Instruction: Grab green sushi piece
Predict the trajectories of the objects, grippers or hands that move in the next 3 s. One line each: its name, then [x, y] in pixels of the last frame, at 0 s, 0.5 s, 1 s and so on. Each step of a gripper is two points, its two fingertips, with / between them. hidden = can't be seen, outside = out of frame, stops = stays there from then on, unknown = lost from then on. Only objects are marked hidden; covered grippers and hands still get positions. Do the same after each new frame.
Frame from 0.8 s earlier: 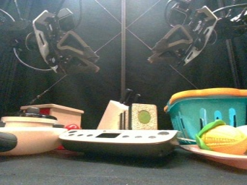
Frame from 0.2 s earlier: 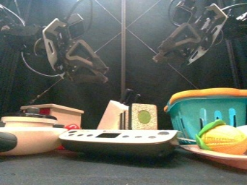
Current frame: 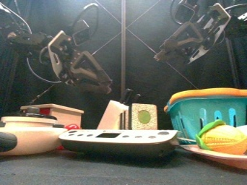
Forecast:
left gripper: [111, 81]/[110, 91] [118, 101]/[115, 107] [121, 108]/[117, 114] [121, 110]/[117, 115] [122, 111]/[117, 116] [123, 113]/[118, 118] [123, 115]/[119, 120]
right gripper: [155, 57]/[157, 61] [157, 56]/[159, 60] [157, 57]/[160, 61] [158, 58]/[160, 62] [158, 59]/[161, 63] [159, 60]/[161, 63] [159, 61]/[162, 64]

